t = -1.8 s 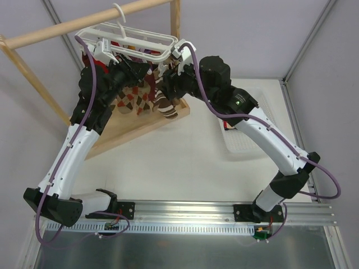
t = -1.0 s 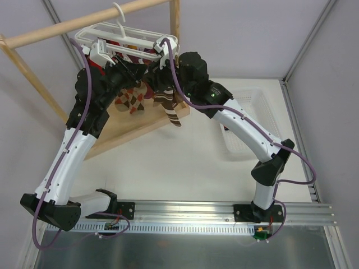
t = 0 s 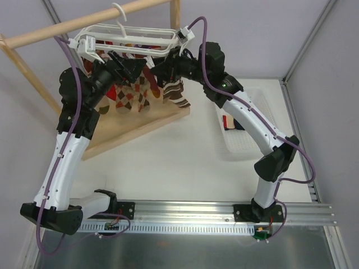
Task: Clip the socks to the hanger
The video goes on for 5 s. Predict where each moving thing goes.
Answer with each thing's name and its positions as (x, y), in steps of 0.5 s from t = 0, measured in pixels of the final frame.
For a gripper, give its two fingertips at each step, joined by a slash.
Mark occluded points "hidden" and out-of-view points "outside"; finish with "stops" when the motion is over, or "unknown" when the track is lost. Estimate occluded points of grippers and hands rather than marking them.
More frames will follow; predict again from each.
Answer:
brown and white striped sock: (173, 87) (167, 94) (165, 89) (166, 91) (168, 91) (169, 89) (170, 87) (160, 90) (164, 91) (161, 94) (161, 93)
white plastic clip hanger: (126, 40) (128, 42) (128, 41) (127, 42) (125, 42) (121, 41) (116, 41) stops
robot's left gripper: (131, 60)/(145, 59) (144, 64)/(153, 66) (149, 60)/(155, 61) (150, 55)/(153, 56) (151, 57)/(153, 57) (151, 60)/(153, 59) (146, 59)/(148, 58) (143, 59)/(145, 57) stops
robot's right gripper: (151, 70)/(152, 70) (150, 71)/(150, 71) (150, 71)/(150, 70) (150, 71)/(150, 71) (151, 72)/(151, 72) (154, 76)/(159, 74) (172, 79)/(184, 74) (204, 86)/(222, 84) (240, 104)/(256, 108) (236, 116)/(247, 119) (234, 120)/(241, 122)

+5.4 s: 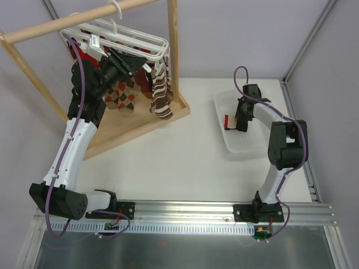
navy sock with beige and red cuff: (236, 123) (238, 111) (214, 100) (192, 91) (170, 88) (164, 85) (162, 84) (163, 84) (164, 82) (164, 81) (163, 79)
brown and white striped sock: (160, 93) (164, 91) (164, 90) (164, 88) (169, 84) (168, 81) (169, 77) stops
white plastic clip hanger: (114, 39) (114, 39) (115, 39) (117, 39) (124, 38) stops
robot's left gripper: (142, 60)/(145, 58) (142, 60)/(144, 58) (145, 60)/(147, 58) (148, 57)/(151, 55) (145, 54)/(149, 52) stops
robot's right gripper: (238, 120)/(238, 120) (245, 105)/(245, 105) (226, 95)/(226, 95) (199, 82)/(199, 82) (177, 80)/(177, 80) (168, 76)/(168, 76) (166, 76)/(166, 76) (169, 77)/(169, 77) (169, 76)/(169, 76) (170, 74)/(170, 74) (169, 71)/(169, 71)

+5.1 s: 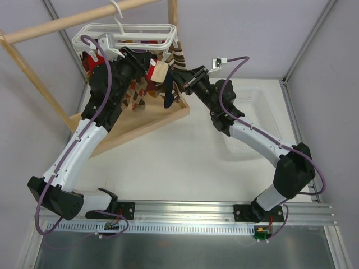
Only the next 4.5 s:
navy sock with beige and red cuff: (163, 79) (163, 78) (162, 78) (161, 79) (159, 80) (158, 81) (152, 81) (154, 83) stops
brown and white striped sock: (171, 77) (171, 79) (170, 80) (171, 81) (173, 82) (176, 84) (169, 81) (171, 84) stops
robot's left gripper: (145, 53)/(149, 52) (146, 56)/(150, 54) (144, 58)/(147, 56) (142, 59)/(150, 55) (131, 64)/(149, 58) (121, 68)/(143, 66) (118, 121)/(138, 123) (113, 144)/(130, 139) (116, 145)/(134, 138) (118, 144)/(135, 136)
robot's right gripper: (169, 71)/(169, 71) (168, 70)/(168, 70) (167, 70)/(167, 70) (166, 70)/(166, 70) (166, 79)/(173, 84) (203, 90)/(223, 89) (252, 113)/(275, 116) (249, 139)/(269, 144) (246, 136)/(266, 141) (244, 134)/(264, 140)

